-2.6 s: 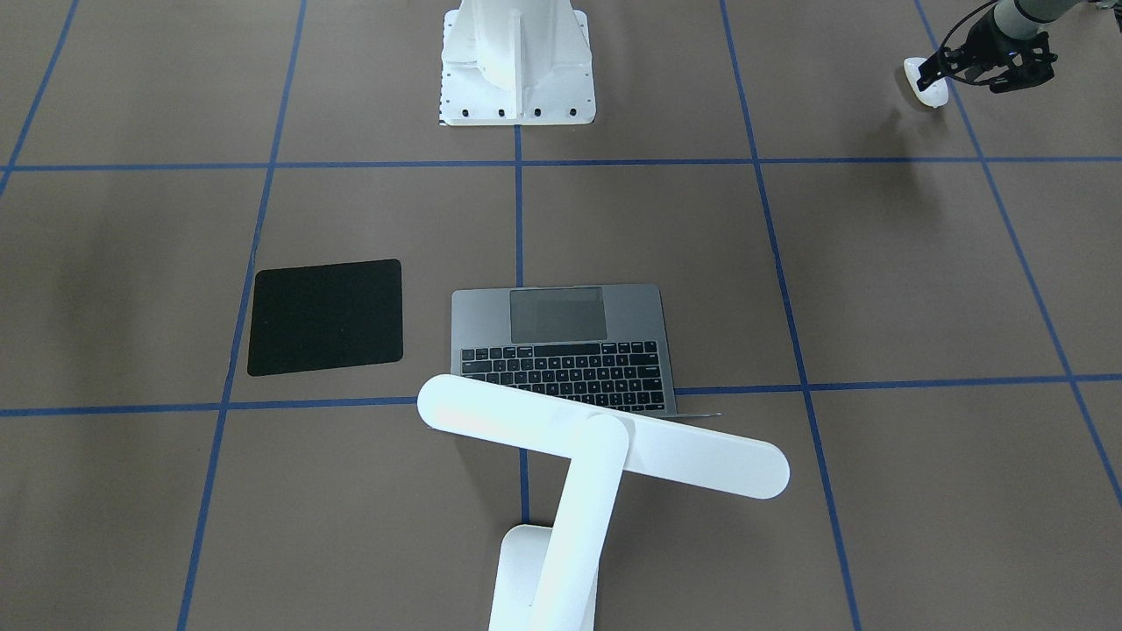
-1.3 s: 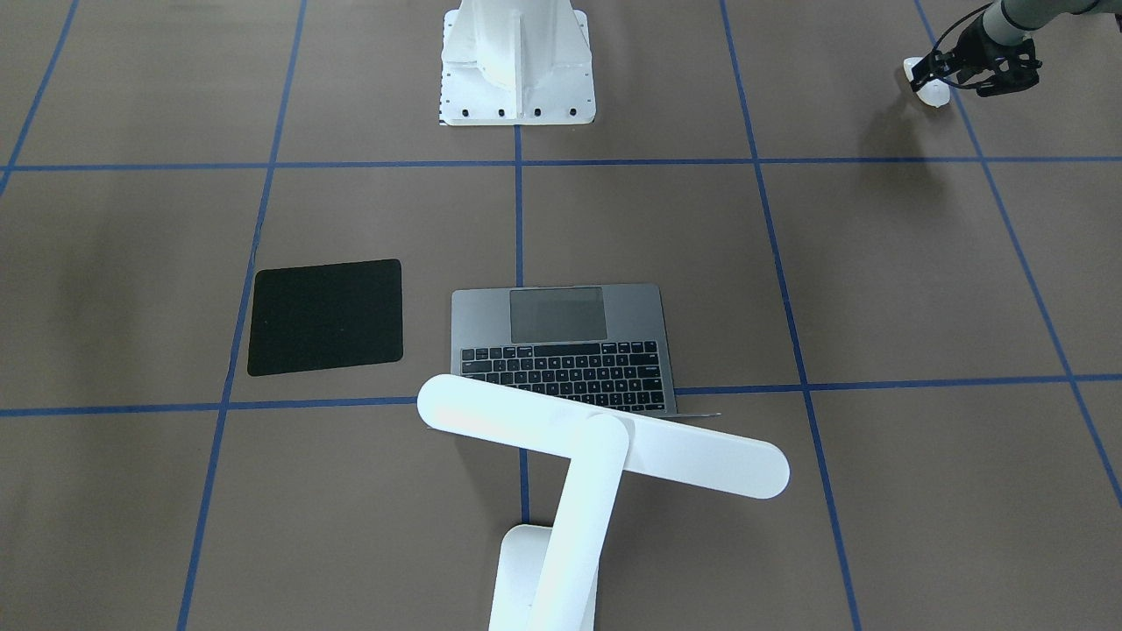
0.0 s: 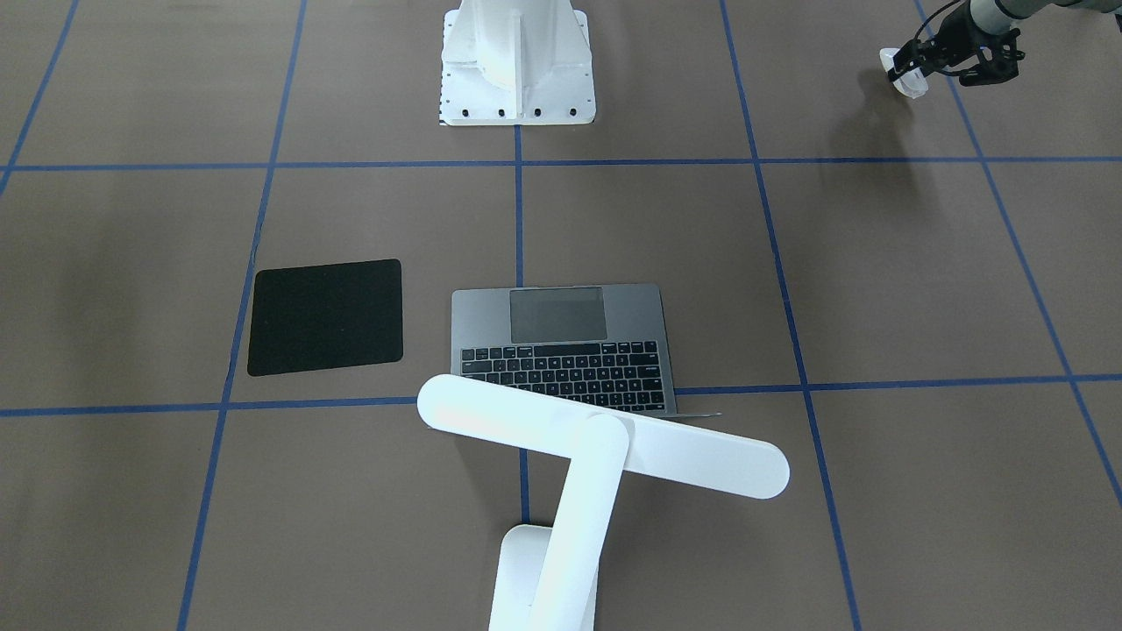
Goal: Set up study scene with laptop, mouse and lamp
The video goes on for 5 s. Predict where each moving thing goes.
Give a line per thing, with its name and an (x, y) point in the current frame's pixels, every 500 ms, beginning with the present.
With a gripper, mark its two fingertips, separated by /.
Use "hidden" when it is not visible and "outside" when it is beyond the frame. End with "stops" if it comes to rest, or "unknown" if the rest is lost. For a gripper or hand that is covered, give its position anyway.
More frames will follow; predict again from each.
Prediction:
white computer mouse: (903, 72) (852, 69) (800, 98) (747, 142) (671, 187) (571, 233) (484, 265) (398, 294) (380, 294) (363, 293) (351, 294)
robot's left gripper: (919, 74)/(892, 77) (872, 64)/(847, 63) (811, 99)/(787, 97) (767, 148)/(741, 146) (696, 187)/(665, 185) (594, 232)/(555, 230) (468, 282)/(426, 283) (389, 302)/(348, 304) (370, 296)/(329, 298) stops
robot's right gripper: outside (1, 310)/outside (8, 310)/outside (10, 310)/outside (11, 311)/outside (14, 314)/outside (14, 317)/outside (16, 328)/outside stops

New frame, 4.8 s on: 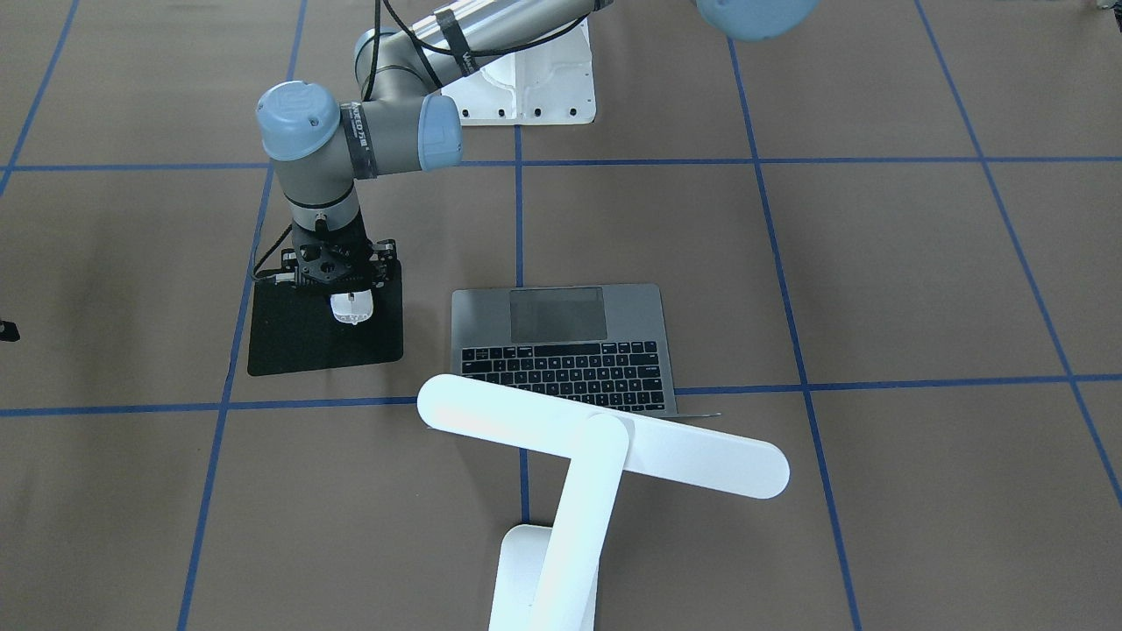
robot's left gripper: (374, 295)/(334, 299) (384, 291)/(323, 297) (384, 287)/(320, 291) (519, 259)/(457, 259) (696, 251)/(636, 240) (916, 270)/(853, 249) (1084, 259)/(1022, 240) outside/(1064, 240) outside/(1067, 231) outside/(1095, 216) outside/(1105, 217)
robot's right gripper: (19, 332)/outside (20, 332)/outside (21, 332)/outside (16, 334)/outside (0, 338)/outside outside outside outside outside outside outside

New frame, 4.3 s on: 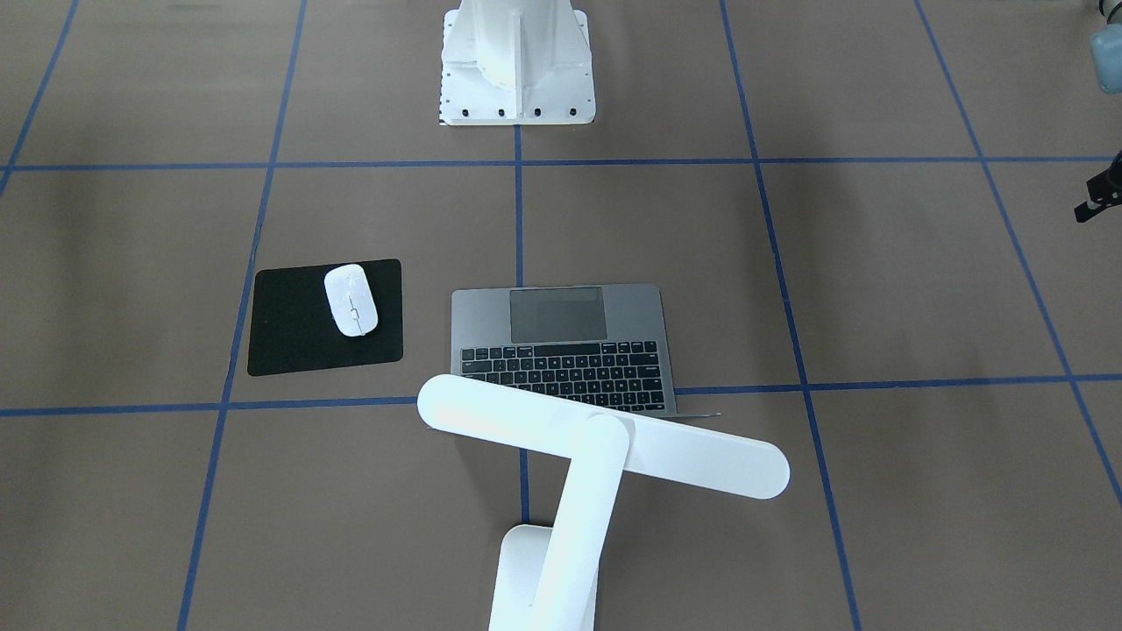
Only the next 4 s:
robot's left gripper: outside/(1081, 217) outside/(1104, 218) outside/(1105, 215) outside/(1100, 199) outside/(1110, 195) outside outside outside outside

